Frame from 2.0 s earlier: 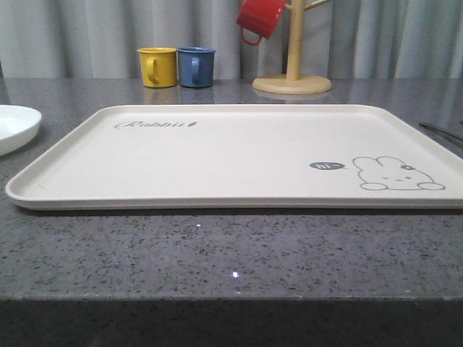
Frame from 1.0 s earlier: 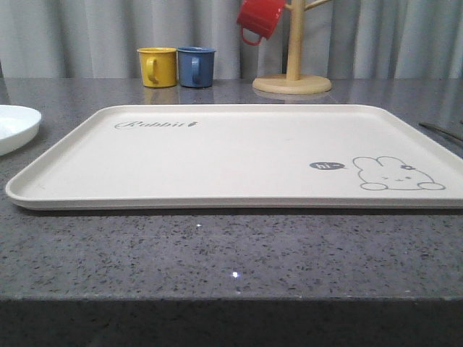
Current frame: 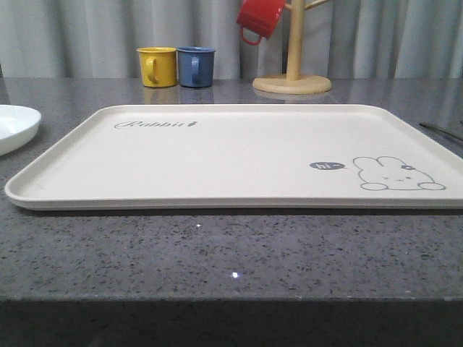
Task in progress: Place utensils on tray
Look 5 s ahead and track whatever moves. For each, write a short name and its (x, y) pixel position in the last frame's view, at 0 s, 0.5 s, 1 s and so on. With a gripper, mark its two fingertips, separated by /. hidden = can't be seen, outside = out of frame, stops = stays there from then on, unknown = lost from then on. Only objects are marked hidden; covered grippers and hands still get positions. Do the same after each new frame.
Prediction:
white round plate: (17, 128) (17, 128) (17, 128) (17, 128) (17, 128) (11, 127) (14, 100) (43, 38) (142, 66) (175, 130) (166, 145)
robot's left gripper: outside outside outside outside outside outside outside outside (208, 52)/(209, 53) (236, 111)/(237, 111) (226, 129)/(234, 134)

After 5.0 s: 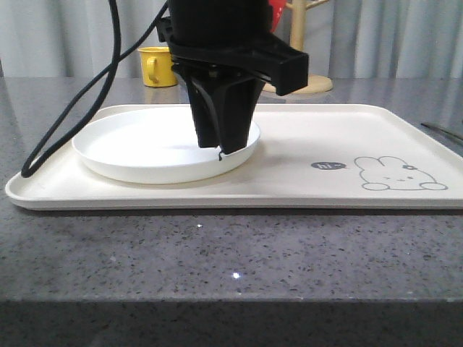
metal fork: (443, 132) (443, 132) (443, 132) (443, 132) (443, 132) (443, 132) (443, 132) (443, 132) (444, 131) (445, 127) (440, 73)
robot's left gripper: (227, 130)/(233, 134) (228, 71)/(242, 76) outside outside outside stops

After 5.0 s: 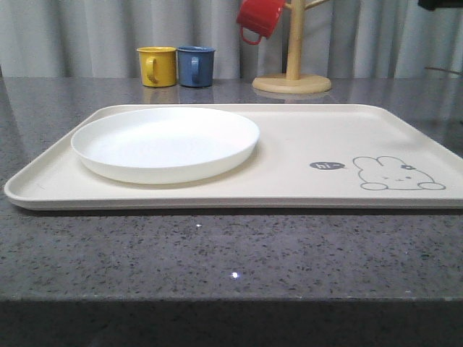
metal fork: (445, 71) (370, 105) (300, 154) stops
robot's right gripper: outside (345, 88)/(353, 88) (286, 135)/(292, 135) (287, 136)/(301, 137) (283, 56)/(318, 57) outside outside outside outside (454, 71)/outside (357, 146)/(371, 148)

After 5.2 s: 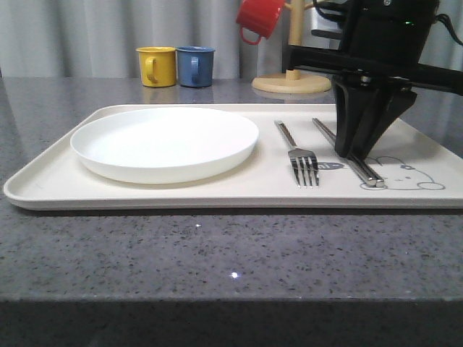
metal spoon: hidden hidden hidden hidden hidden hidden hidden hidden (437, 17) (427, 89) (419, 153)
robot's right gripper: (346, 150)/(360, 152) (344, 149)/(358, 151) (333, 114)/(374, 119) (447, 45)/outside outside outside outside outside outside (397, 97)/(405, 97) (389, 131)/(397, 131)

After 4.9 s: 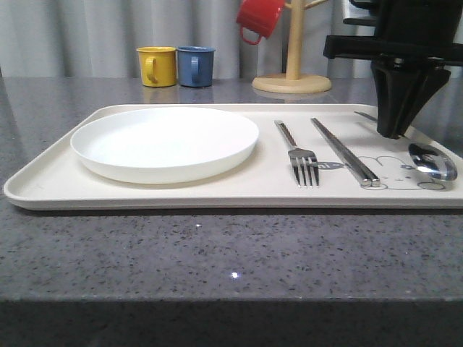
metal spoon: (420, 151) (417, 160) stops
robot's right gripper: (389, 129)/(397, 130) (384, 131)/(407, 132) (397, 12)/(414, 14) outside outside outside outside outside outside outside outside

